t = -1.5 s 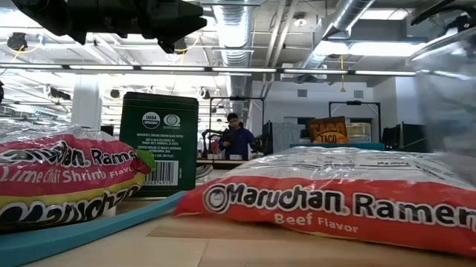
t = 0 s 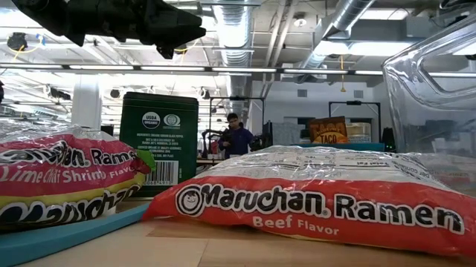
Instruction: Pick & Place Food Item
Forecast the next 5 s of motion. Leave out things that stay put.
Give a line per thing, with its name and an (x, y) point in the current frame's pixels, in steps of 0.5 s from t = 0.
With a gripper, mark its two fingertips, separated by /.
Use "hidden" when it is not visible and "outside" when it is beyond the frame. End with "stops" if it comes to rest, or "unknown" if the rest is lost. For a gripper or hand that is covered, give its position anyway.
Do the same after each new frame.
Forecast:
robot's left gripper: (205, 30)/(202, 22) (205, 30)/(202, 21) (205, 30)/(202, 21) (205, 32)/(202, 21) (205, 34)/(202, 23) (201, 58)/(201, 47) (198, 66)/(198, 55) (184, 56)/(181, 46) (169, 48)/(161, 38) (155, 38)/(139, 23) (147, 30)/(129, 9)
robot's right gripper: outside outside outside outside outside (430, 57)/(437, 61) (402, 62)/(407, 65) (388, 63)/(394, 66) (377, 57)/(383, 60) (375, 61)/(380, 63) (375, 63)/(380, 65)

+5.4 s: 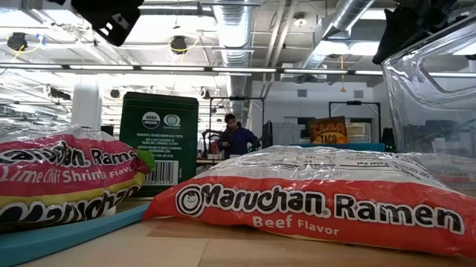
robot's left gripper: outside (163, 2)/outside (160, 64)/(154, 46) (150, 60)/(140, 37) (147, 93)/(130, 69) (148, 95)/(131, 72) (153, 112)/(137, 92) (156, 118)/(140, 101) (164, 131)/(153, 122) (170, 126)/(157, 123) (169, 126)/(158, 123)

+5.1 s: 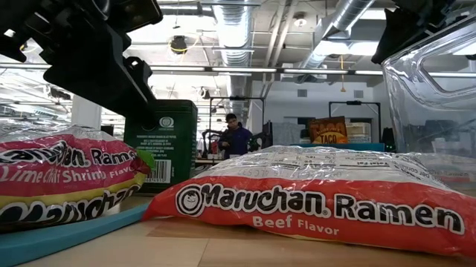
green pepper tin: (158, 148) (161, 148) (161, 148) (161, 148) (161, 148) (162, 148) (166, 140) (175, 120) (204, 99) (219, 100) (222, 101)
robot's left gripper: (168, 126)/(159, 123) (167, 126)/(160, 124) (167, 126)/(160, 124) (168, 125)/(161, 123) (168, 125)/(161, 123) (168, 125)/(161, 122) (168, 125)/(162, 122) (176, 105)/(171, 100) (205, 81)/(206, 75) (217, 90)/(218, 85) (222, 92)/(221, 85)
robot's right gripper: (373, 62)/(378, 63) (372, 62)/(377, 63) (371, 61)/(376, 63) (367, 58)/(372, 61) (339, 31)/(345, 40) outside/(324, 11) outside/(321, 7) outside/(321, 6) (314, 15)/(316, 22) (302, 24)/(302, 31) (277, 48)/(276, 54)

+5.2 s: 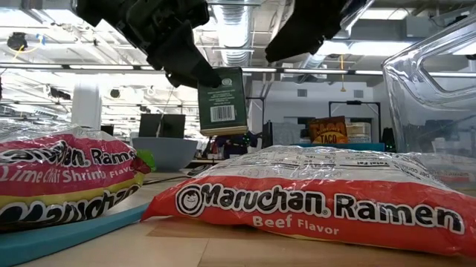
green pepper tin: (222, 101) (234, 90) (242, 84) (248, 81) (255, 78) (254, 79) (254, 79) (254, 79) (256, 81) (261, 88) (275, 103)
robot's left gripper: (221, 91)/(221, 84) (228, 83)/(228, 77) (236, 72)/(236, 64) (246, 69)/(246, 61) (247, 66)/(248, 59) (245, 69)/(246, 62) (245, 69)/(246, 62) (245, 69)/(247, 61) (243, 74)/(245, 63) (241, 73)/(243, 57) (233, 66)/(233, 49)
robot's right gripper: (268, 52)/(268, 58) (254, 47)/(254, 62) (254, 47)/(254, 61) (255, 48)/(255, 63) (256, 52)/(256, 67) (256, 53)/(256, 66) (255, 55)/(256, 65) (255, 56)/(256, 65) (255, 56)/(256, 64) (262, 65)/(263, 73) (274, 84)/(275, 88)

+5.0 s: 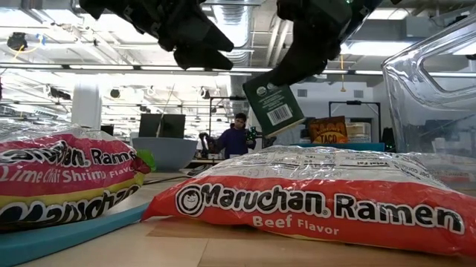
green pepper tin: (274, 104) (292, 90) (303, 81) (309, 109) (306, 117) (306, 120) (304, 132) (303, 137) (304, 139) (310, 143) (310, 144)
robot's right gripper: (274, 83)/(274, 87) (291, 71)/(293, 73) (302, 64)/(306, 63) (306, 97)/(311, 95) (305, 107)/(311, 106) (303, 109)/(309, 107) (302, 121)/(308, 119) (300, 130)/(307, 128) stops

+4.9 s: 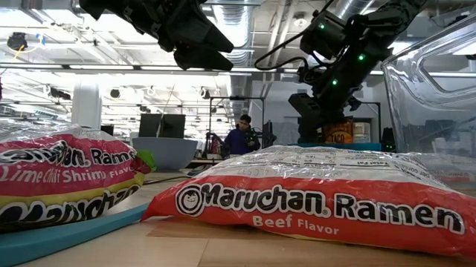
robot's left gripper: (232, 67)/(233, 50) (232, 67)/(233, 50) (233, 67)/(233, 50) (232, 68)/(233, 51) (232, 68)/(233, 51) (230, 71)/(231, 54) (183, 121)/(191, 112) (176, 124)/(190, 117) (184, 140)/(196, 135) (202, 122)/(209, 118) (223, 114)/(227, 113)
robot's right gripper: (300, 133)/(309, 131) (298, 129)/(306, 128) (297, 100)/(305, 101) (299, 68)/(306, 72) (311, 64)/(314, 71) (365, 106)/(368, 112) (354, 104)/(358, 108) (345, 99)/(351, 103) (343, 98)/(349, 102) (342, 97)/(348, 101) (337, 94)/(344, 98)

